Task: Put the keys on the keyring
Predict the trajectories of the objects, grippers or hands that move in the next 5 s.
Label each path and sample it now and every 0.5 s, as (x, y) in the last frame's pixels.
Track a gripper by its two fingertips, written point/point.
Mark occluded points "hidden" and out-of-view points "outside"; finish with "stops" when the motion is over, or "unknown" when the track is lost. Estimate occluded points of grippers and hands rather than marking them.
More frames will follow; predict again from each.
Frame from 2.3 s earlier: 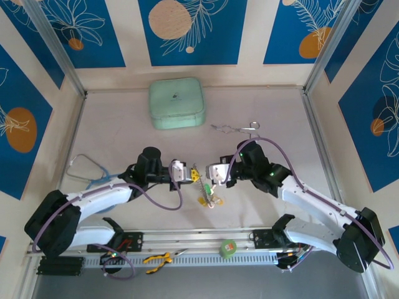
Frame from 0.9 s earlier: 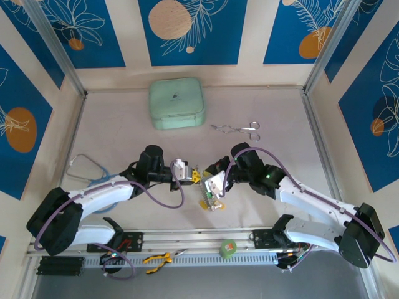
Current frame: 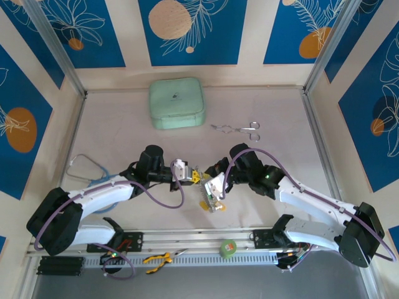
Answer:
robot's left gripper: (199, 178)/(199, 179) (199, 178)/(199, 179) (199, 177)/(199, 177) (201, 173)/(201, 173) stops
robot's right gripper: (204, 175)/(204, 175) (205, 176)/(205, 176) (207, 178)/(205, 173) (208, 177)/(208, 170) (206, 176)/(207, 169) (205, 173)/(205, 169) (206, 172)/(206, 172) (204, 170)/(204, 170) (205, 172)/(205, 166) (208, 174)/(209, 167) (205, 171)/(205, 167)

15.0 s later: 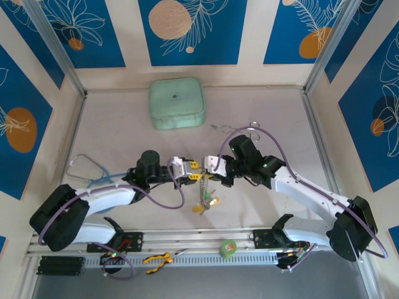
robot's right gripper: (207, 174)/(207, 174) (206, 173)/(206, 173) (206, 172)/(206, 171) (207, 174)/(207, 168) (205, 173)/(205, 173) (204, 174)/(204, 173) (206, 174)/(207, 166) (207, 172)/(207, 171) (207, 173)/(207, 173) (207, 175)/(207, 174) (207, 175)/(207, 170)

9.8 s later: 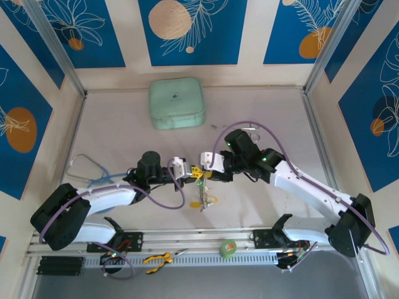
large metal keyring with tagged keys: (203, 186) (203, 185) (204, 184) (204, 184) (205, 183) (203, 184) (204, 184) (205, 184) (205, 184) (198, 182) (189, 180)
robot's left gripper: (202, 173)/(202, 174) (203, 172)/(203, 173) (203, 172)/(203, 172) (203, 170)/(203, 171) (203, 171)/(203, 171) (203, 171)/(203, 172) (203, 172)/(203, 172) (202, 174)/(203, 174) (198, 162)/(201, 176) (142, 139)/(162, 148) (122, 139)/(145, 141)
robot's right gripper: (207, 174)/(207, 166) (209, 172)/(209, 171) (207, 174)/(207, 174) (211, 177)/(212, 170) (208, 179)/(209, 169) (204, 179)/(206, 170) (209, 175)/(209, 175) (208, 170)/(208, 170) (209, 168)/(209, 168) (186, 167)/(186, 167) (174, 159)/(174, 159)

